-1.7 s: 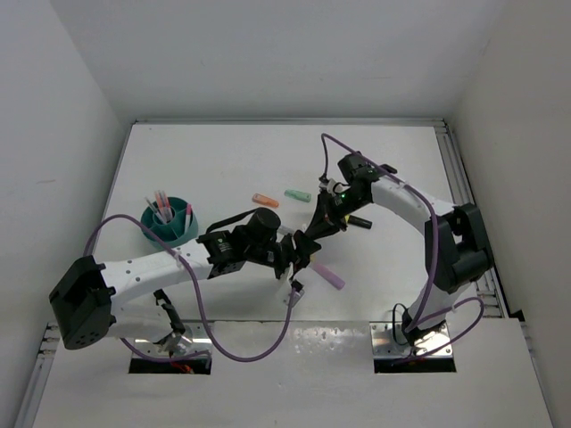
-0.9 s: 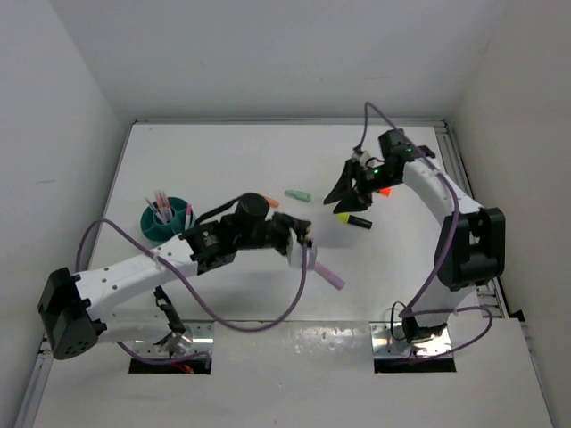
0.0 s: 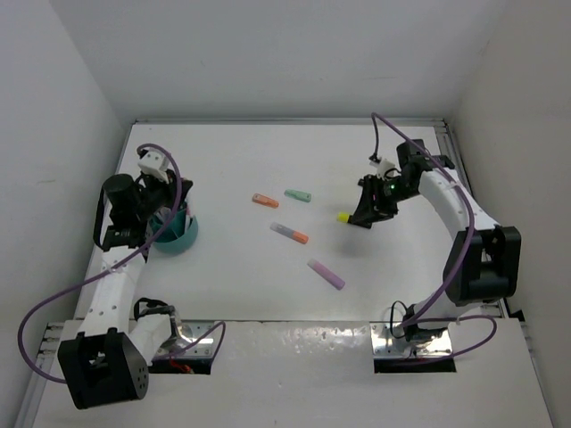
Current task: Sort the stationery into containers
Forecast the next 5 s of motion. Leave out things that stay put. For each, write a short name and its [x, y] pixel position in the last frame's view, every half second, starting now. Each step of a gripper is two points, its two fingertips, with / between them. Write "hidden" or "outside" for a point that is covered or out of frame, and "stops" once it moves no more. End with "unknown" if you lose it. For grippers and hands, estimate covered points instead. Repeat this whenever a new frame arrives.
pink-purple highlighter: [327, 274] [327, 274] [327, 274] [327, 274] [327, 274] [327, 274] [326, 273] [325, 272] [296, 266] [283, 263] hidden
robot's left gripper: [187, 180]/[190, 180] [180, 187]/[182, 188] [185, 196]/[188, 197] [184, 192]/[193, 195] [168, 166]/[194, 174] [172, 147]/[201, 163] [173, 158]/[202, 174] [179, 163]/[206, 182] [245, 220]/[248, 239] [279, 269]/[268, 286] [293, 271]/[281, 287]
robot's right gripper: [352, 220]/[360, 222] [345, 239]/[353, 238] [346, 239]/[353, 238] [345, 240]/[352, 240] [345, 241]/[352, 240] [335, 256]/[344, 251] [327, 271]/[336, 264] [327, 273]/[328, 272] [284, 257]/[288, 257] [279, 266]/[282, 269] [275, 271]/[278, 273]

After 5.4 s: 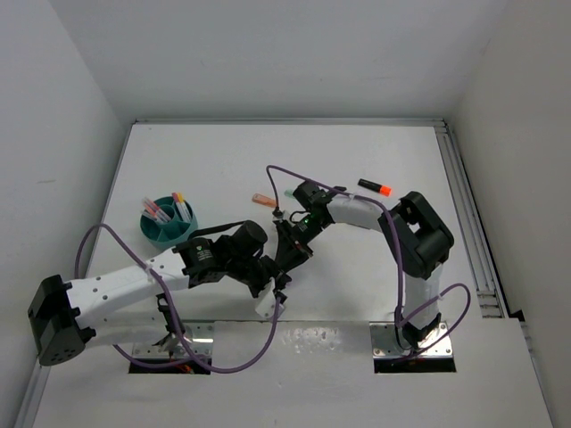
pink-purple highlighter: hidden hidden hidden [177, 211] [179, 222] [180, 225] [181, 227] [182, 228] hidden hidden hidden
grey highlighter with orange cap: hidden hidden [289, 233] [289, 233] [289, 233] [289, 233] [289, 233] [289, 233] [289, 236] [289, 242] [284, 245]
robot's left gripper: [289, 282]/[287, 285] [289, 258]/[288, 264] [198, 173]/[203, 175] [181, 184]/[186, 187] [184, 198]/[188, 201] [176, 195]/[190, 203] [174, 185]/[192, 196] [179, 178]/[197, 193] [183, 176]/[201, 193] [224, 203]/[229, 225] [272, 245]/[262, 262]
robot's right gripper: [274, 272]/[277, 274] [296, 232]/[303, 239] [323, 223]/[332, 225] [322, 230]/[330, 230] [318, 231]/[327, 230] [309, 232]/[318, 227] [287, 228]/[296, 219] [281, 225]/[289, 218] [286, 232]/[291, 227] [283, 239]/[285, 238] [278, 248]/[281, 247]

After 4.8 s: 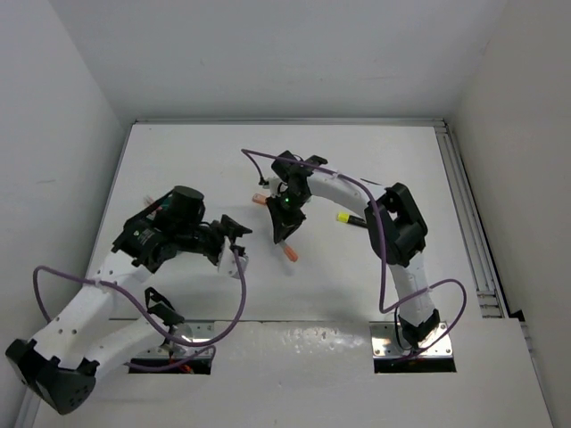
thin white pen with yellow cap: hidden [184, 207] [184, 207] [184, 207] [184, 207] hidden [184, 207] [184, 207] [184, 209] [175, 206] [158, 215]
pink-purple highlighter: hidden [182, 228] [182, 228] [182, 228] hidden [182, 228] [182, 228] [182, 228] [182, 229] [183, 220] [185, 214]
grey highlighter with orange cap: [284, 245] hidden hidden hidden hidden [217, 187] [182, 207] [171, 220] [174, 226] [177, 218] [180, 219]
robot's left gripper: [252, 232]/[246, 253] [291, 255]/[276, 272] [295, 266]/[279, 282] [294, 270]/[282, 282] [293, 275]/[289, 280] [232, 189]/[236, 195] [182, 198]/[187, 202] [175, 213]/[178, 217] [181, 223]/[184, 228] [184, 212]/[187, 216] [183, 182]/[193, 192]
robot's right gripper: [278, 241]/[280, 240] [279, 256]/[281, 255] [277, 257]/[280, 257] [276, 261]/[279, 260] [267, 258]/[292, 250] [305, 211]/[330, 212] [306, 222]/[330, 223] [306, 225]/[330, 226] stops

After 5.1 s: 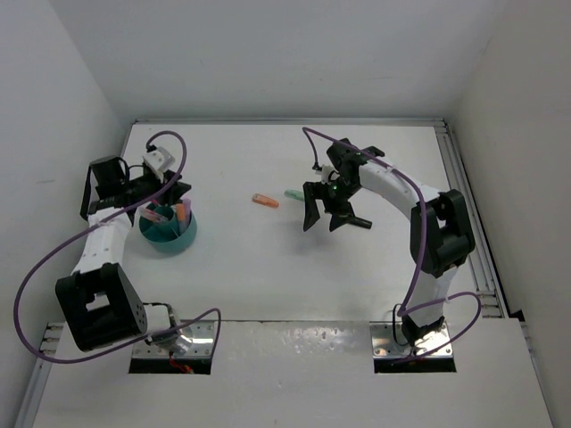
black highlighter with yellow cap: [354, 220] [354, 220] [354, 220] [354, 220] [356, 218] [315, 210] [293, 211] [270, 211] [260, 212] [260, 214] [219, 204]
robot's left gripper: [183, 177]/[191, 186] [177, 183]/[187, 194] [188, 188]/[199, 203] [190, 187]/[201, 203] [192, 187]/[203, 202] [211, 195]/[221, 205] [237, 195]/[244, 201] [247, 196]/[255, 199] [251, 197]/[254, 198] [253, 196]/[256, 197] [220, 185]/[225, 188]
robot's right gripper: [305, 229]/[329, 230] [309, 229]/[330, 228] [343, 212]/[358, 203] [357, 220]/[368, 210] [361, 222]/[362, 221] [309, 216]/[312, 213] [265, 223]/[268, 219] [260, 218]/[264, 214] [259, 219]/[263, 215] [259, 221]/[263, 216] [268, 218]/[284, 202]

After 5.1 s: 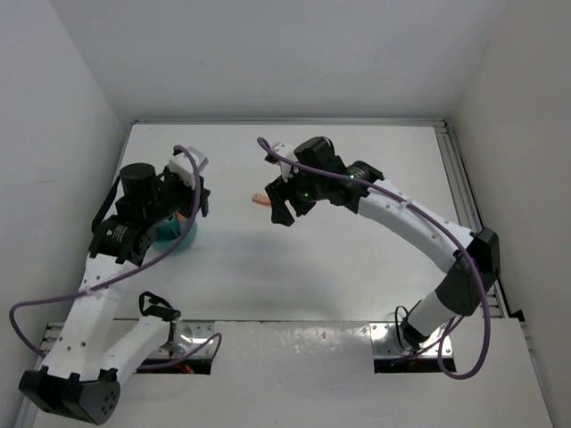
grey highlighter with orange cap: [181, 219] [181, 219] hidden hidden hidden hidden hidden [175, 209] stops
black highlighter with yellow cap: [203, 200] hidden hidden hidden hidden hidden [181, 226] stops
black highlighter with orange cap: hidden hidden hidden hidden hidden hidden hidden [375, 187] [375, 187] [376, 186] [357, 195]
robot's left gripper: [204, 186]/[209, 190] [180, 207]/[184, 212] [179, 211]/[182, 216] [186, 202]/[189, 206] [183, 202]/[187, 206] [183, 204]/[187, 208] [176, 203]/[190, 214] [175, 169]/[194, 184] [186, 173]/[203, 190] stops
robot's right gripper: [273, 218]/[289, 203] [273, 219]/[289, 205] [274, 219]/[289, 205] [274, 219]/[289, 206] [275, 220]/[290, 207] [275, 221]/[290, 208] [278, 219]/[293, 206] [336, 194]/[351, 185] [372, 190]/[391, 180] [370, 186]/[379, 180] [368, 192]/[373, 189]

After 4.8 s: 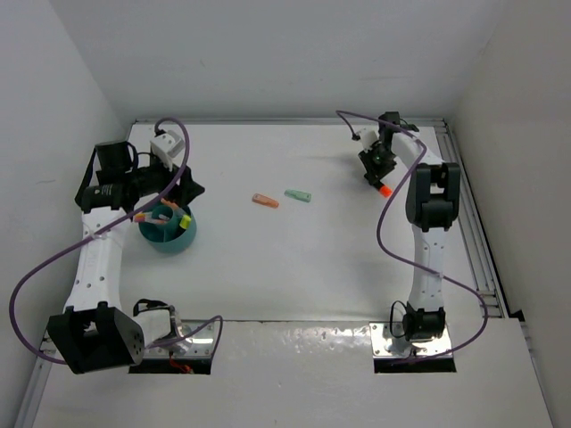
black highlighter with orange cap: [378, 185] [313, 216] [284, 245] [276, 256] hidden hidden hidden hidden [177, 213] stops
robot's left gripper: [187, 174]/[204, 188] [223, 200]/[228, 224] [265, 248]/[258, 271] [282, 254]/[273, 275] [283, 261]/[281, 267] [263, 225]/[264, 231] [194, 189]/[199, 192] [188, 201]/[193, 204] [183, 209]/[186, 212] [181, 206]/[185, 209] [185, 203]/[189, 205]
robot's right gripper: [372, 183]/[377, 180] [313, 211]/[318, 210] [277, 246]/[282, 247] [266, 253]/[271, 254] [259, 254]/[264, 255] [273, 220]/[288, 225] [288, 203]/[302, 210] [291, 207]/[304, 213] stops

